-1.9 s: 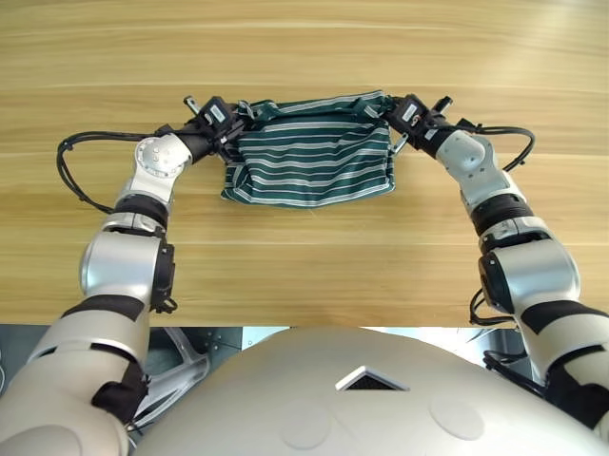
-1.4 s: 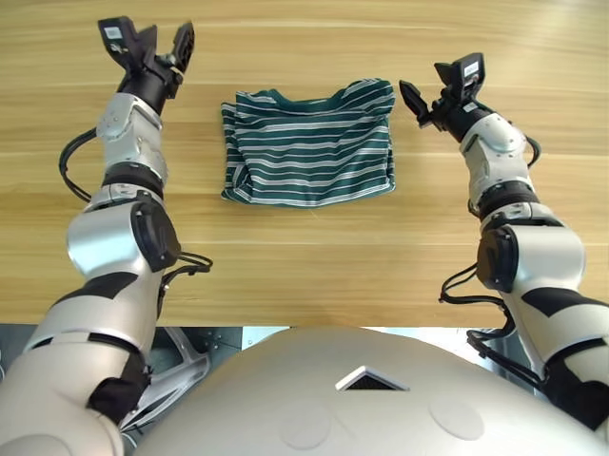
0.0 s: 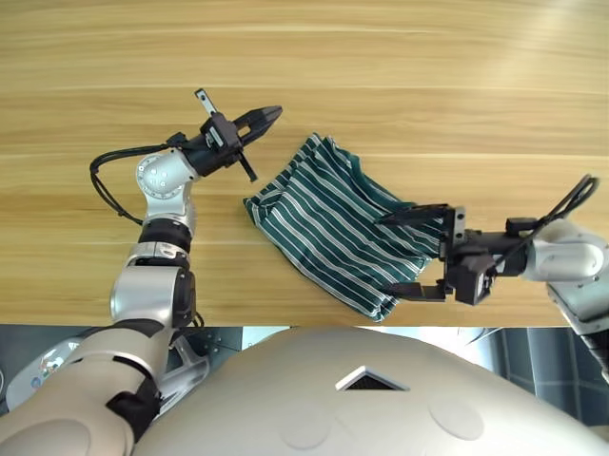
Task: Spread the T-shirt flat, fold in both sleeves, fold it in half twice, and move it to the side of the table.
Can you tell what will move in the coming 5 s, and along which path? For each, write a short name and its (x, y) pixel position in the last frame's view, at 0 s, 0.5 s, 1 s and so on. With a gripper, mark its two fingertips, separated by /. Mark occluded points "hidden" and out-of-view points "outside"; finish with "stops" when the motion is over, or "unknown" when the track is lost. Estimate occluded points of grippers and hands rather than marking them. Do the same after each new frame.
green striped T-shirt: (346, 226) (340, 220) (316, 193) (312, 175) (308, 158) (311, 159) (315, 160) (320, 161) stops
left gripper: (281, 105)/(283, 109) (281, 101)/(283, 105) (282, 111)/(284, 115) (285, 144)/(286, 148) (287, 178)/(287, 181) (281, 179)/(281, 183) (280, 182)/(280, 185) (287, 185)/(287, 188) (288, 190)/(288, 193) (281, 167)/(281, 171) (300, 206)/(299, 210)
right gripper: (379, 290)/(374, 221) (329, 228)/(320, 172) (303, 195)/(308, 141) (303, 170)/(328, 129) (303, 145)/(348, 118) (312, 144)/(360, 109) (320, 136)/(368, 97) (348, 119)/(397, 83) (411, 104)/(466, 74) (437, 92)/(498, 66) (385, 174)/(422, 123)

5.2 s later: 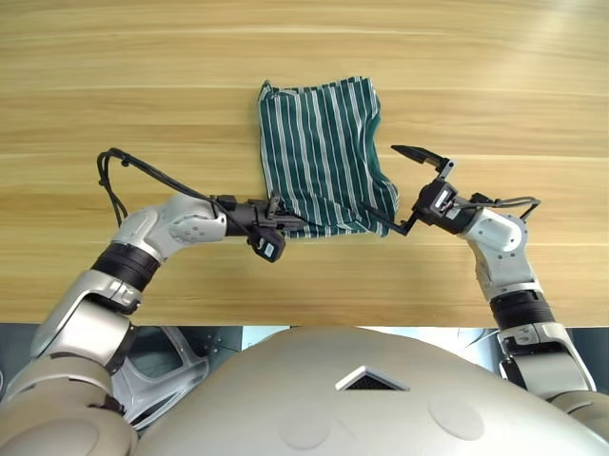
green striped T-shirt: (324, 161) (328, 156) (340, 162) (340, 183) (343, 189) (343, 189) (342, 189) (341, 190) (341, 190) (341, 189) (337, 200)
left gripper: (307, 221)/(306, 225) (305, 230)/(304, 233) (297, 241)/(296, 245) (288, 283)/(287, 287) (267, 225)/(265, 232) (264, 222)/(254, 245) (290, 218)/(272, 253) (297, 209)/(276, 245) (293, 219)/(280, 241) (287, 231)/(285, 237) (291, 258)/(288, 263)
right gripper: (364, 206)/(391, 146) (367, 199)/(399, 148) (372, 216)/(396, 163) (372, 240)/(388, 183) (398, 226)/(427, 163) (409, 249)/(428, 192) (390, 272)/(395, 220) (379, 277)/(381, 226) (375, 274)/(373, 236) (371, 271)/(364, 248) (381, 269)/(376, 261)

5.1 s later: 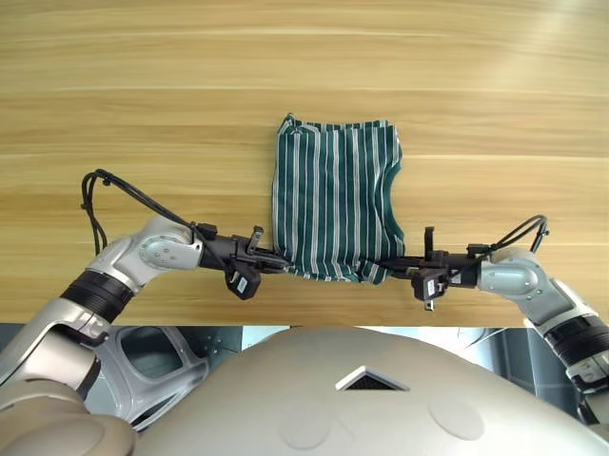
green striped T-shirt: (336, 202) (339, 219) (339, 225) (337, 207) (328, 193) (328, 185) (329, 178) (329, 176) (329, 176) (329, 175) (352, 160)
left gripper: (292, 263)/(289, 269) (292, 263)/(288, 271) (290, 235)/(285, 245) (301, 173)/(297, 185) (296, 148)/(294, 156) (285, 127)/(290, 147) (259, 92)/(278, 123) (190, 28)/(228, 50) (159, 52)/(170, 72) (154, 83)/(157, 83) (152, 88)/(155, 88)
right gripper: (383, 269)/(379, 263) (399, 266)/(395, 258) (402, 239)/(399, 230) (397, 205)/(397, 196) (387, 194)/(386, 186) (385, 176)/(396, 160) (396, 149)/(422, 128) (418, 105)/(455, 88) (329, 102)/(359, 56) (299, 153)/(302, 144) (322, 158)/(324, 155)

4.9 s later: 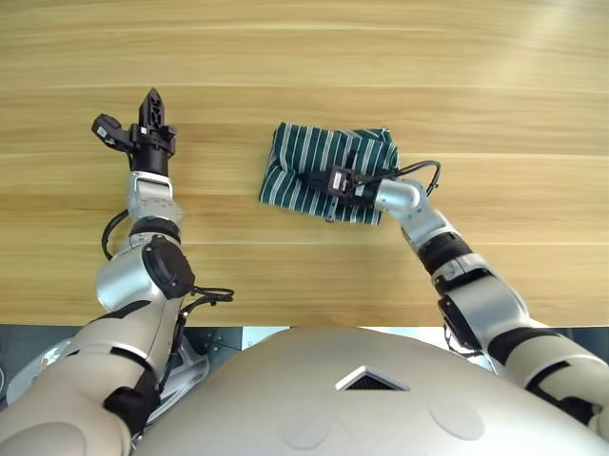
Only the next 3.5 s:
green striped T-shirt: (329, 173) (447, 129) (552, 168) stops
left gripper: (152, 88)/(155, 88) (147, 87)/(150, 87) (133, 96)/(136, 96) (139, 104)/(141, 105) (148, 114)/(151, 115) (150, 119)/(152, 120) (152, 118)/(155, 118) (154, 105)/(159, 105)
right gripper: (297, 178)/(298, 175) (428, 104)/(432, 102) (560, 105)/(564, 105) (572, 38)/(575, 36) (403, 64)/(408, 62) (387, 104)/(391, 103) (402, 93)/(407, 92) (421, 69)/(425, 68)

